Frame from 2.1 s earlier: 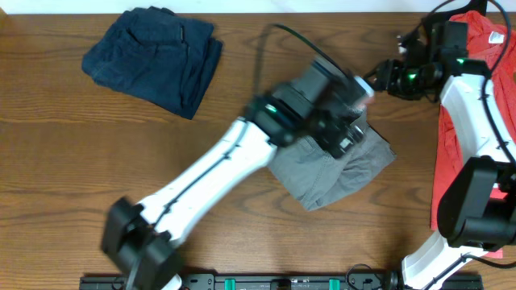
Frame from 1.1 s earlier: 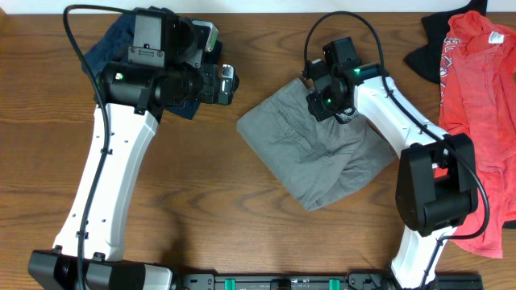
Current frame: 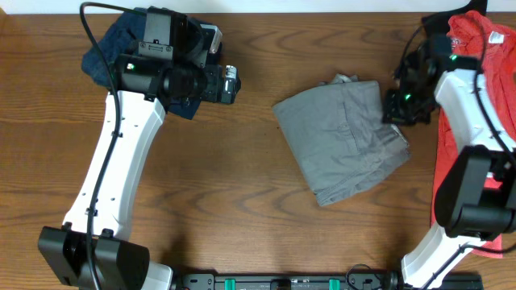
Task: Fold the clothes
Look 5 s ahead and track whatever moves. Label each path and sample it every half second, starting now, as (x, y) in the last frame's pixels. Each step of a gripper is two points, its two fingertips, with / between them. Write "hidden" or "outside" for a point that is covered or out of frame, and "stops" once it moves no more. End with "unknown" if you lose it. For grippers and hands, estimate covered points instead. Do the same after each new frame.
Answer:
grey folded shorts: (342, 137) (343, 139) (343, 139) (343, 139) (343, 139) (342, 139) (335, 132) (293, 104) (279, 101) stops
robot's left gripper: (201, 77)/(239, 85) (263, 94)/(296, 109) (307, 134)/(333, 154) (260, 115)/(279, 143) (249, 97)/(272, 122) (325, 125)/(342, 155) (314, 129)/(328, 159) (260, 92)/(274, 122) (274, 75)/(294, 105) (298, 116)/(318, 142) (304, 130)/(323, 156)
robot's right gripper: (381, 123)/(387, 124) (383, 99)/(420, 109) (396, 87)/(434, 97) (398, 89)/(436, 99) (398, 89)/(437, 99) (400, 84)/(439, 94) stops

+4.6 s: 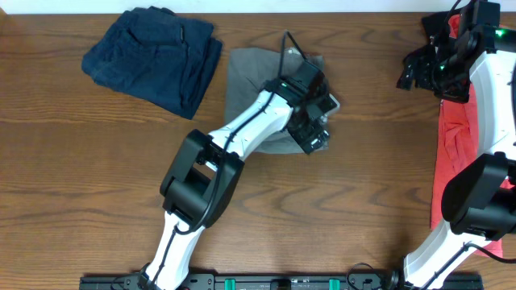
grey folded shorts: (277, 102) (280, 105) (281, 105) (257, 87) (208, 42) (160, 14) (145, 14) (151, 30) (151, 48) stops
robot's left gripper: (301, 121)/(321, 147) (305, 129)/(323, 156) (309, 130)/(311, 133) (283, 108)/(284, 109) (197, 10)/(198, 10) outside (131, 20)/(131, 21) (163, 70)/(173, 86) (170, 29)/(198, 60) (143, 23)/(179, 33) (153, 42)/(187, 47)
robot's right gripper: (399, 85)/(438, 94) (399, 85)/(438, 94) (399, 84)/(438, 94) (399, 83)/(438, 93) (397, 82)/(435, 92) (396, 77)/(434, 88) (396, 76)/(434, 88) (397, 73)/(434, 85) (397, 73)/(434, 85) (392, 73)/(429, 84) (388, 77)/(426, 86)

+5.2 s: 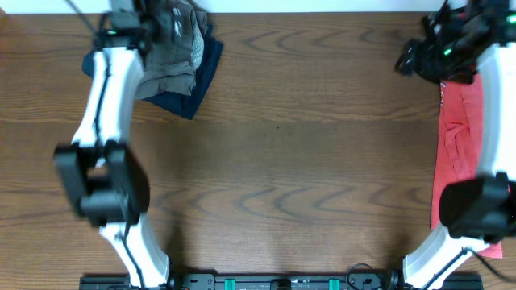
robot's left gripper: (134, 6)/(174, 13) outside outside outside outside outside outside (116, 24)/(163, 30) (108, 117)/(156, 118) (129, 162)/(173, 161) (136, 160)/(180, 161)
robot's right gripper: (401, 62)/(443, 68) (462, 37)/outside (456, 52)/outside (395, 141)/(447, 136) (388, 157)/(433, 158) (397, 157)/(437, 166) stops

